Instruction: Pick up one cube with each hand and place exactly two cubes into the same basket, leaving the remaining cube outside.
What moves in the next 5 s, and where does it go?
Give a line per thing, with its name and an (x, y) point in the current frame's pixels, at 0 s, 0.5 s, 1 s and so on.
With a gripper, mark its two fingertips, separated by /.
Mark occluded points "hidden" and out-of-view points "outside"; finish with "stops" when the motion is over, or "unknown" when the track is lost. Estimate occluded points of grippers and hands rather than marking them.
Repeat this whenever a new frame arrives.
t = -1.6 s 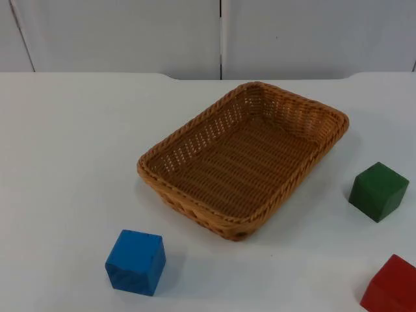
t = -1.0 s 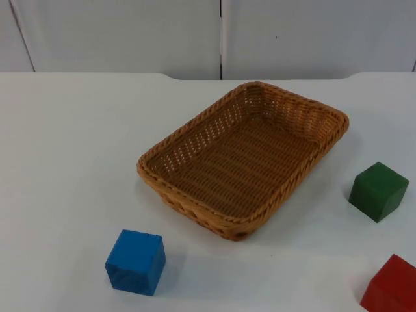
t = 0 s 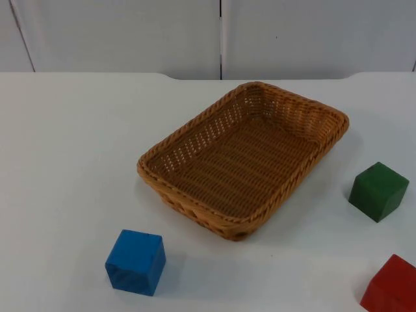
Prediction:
robot's left gripper: outside outside outside outside outside/(41, 193) (67, 211)/(133, 234) (106, 223)/(169, 248) (114, 229)/(175, 253) (116, 255)/(175, 277) (117, 263)/(175, 285) (118, 264)/(175, 286)
robot's right gripper: outside outside outside outside outside outside outside outside (375, 276)/outside (354, 309)/(397, 261) (361, 293)/(405, 250)

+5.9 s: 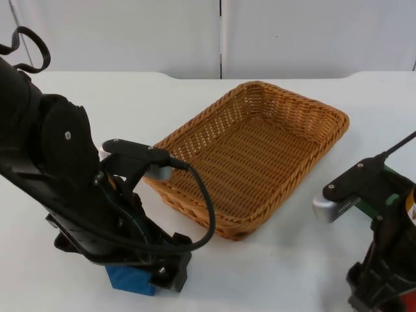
blue cube: (135, 263) (137, 268) (126, 247) (136, 175) (142, 136) (148, 114) (164, 119) (194, 112) (214, 137) (221, 166) (220, 171)
red cube: (396, 294) (403, 278) (415, 197) (415, 168) (415, 157) (409, 123) (371, 102) (326, 95) (303, 109) (289, 125) (288, 127)
robot's left gripper: (119, 261)/(176, 282) (126, 276)/(159, 289) (114, 245)/(148, 260) (108, 168)/(145, 183) (117, 145)/(154, 158) (124, 120)/(162, 131) (139, 134)/(175, 145) (173, 120)/(205, 133) (201, 145)/(227, 161) (206, 170)/(231, 186) (205, 175)/(230, 190)
robot's right gripper: (365, 307)/(395, 276) (374, 279)/(397, 256) (400, 182)/outside outside (410, 144)/outside (406, 106)/outside (334, 101)/(365, 90) (299, 94)/(326, 85) (271, 107)/(295, 101) (265, 125)/(288, 119) (265, 125)/(287, 118)

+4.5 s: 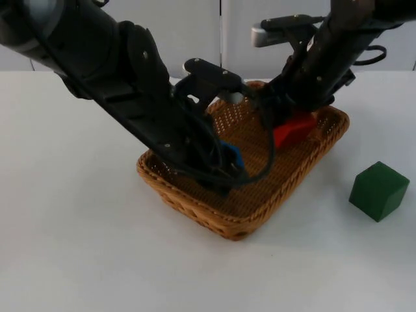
blue cube: (221, 166) (220, 171) (215, 177) stops
red cube: (289, 125) (288, 127) (283, 133) (278, 135) stops
robot's left gripper: (206, 170)/(231, 186) (205, 175)/(230, 190) (200, 170)/(237, 193) (202, 132)/(245, 156) (194, 12)/(249, 36) outside outside outside/(116, 5) outside outside outside
robot's right gripper: (265, 125)/(288, 119) (265, 125)/(287, 118) (262, 126)/(290, 117) (263, 66)/(296, 57) outside outside (369, 17)/(412, 7) outside outside outside outside

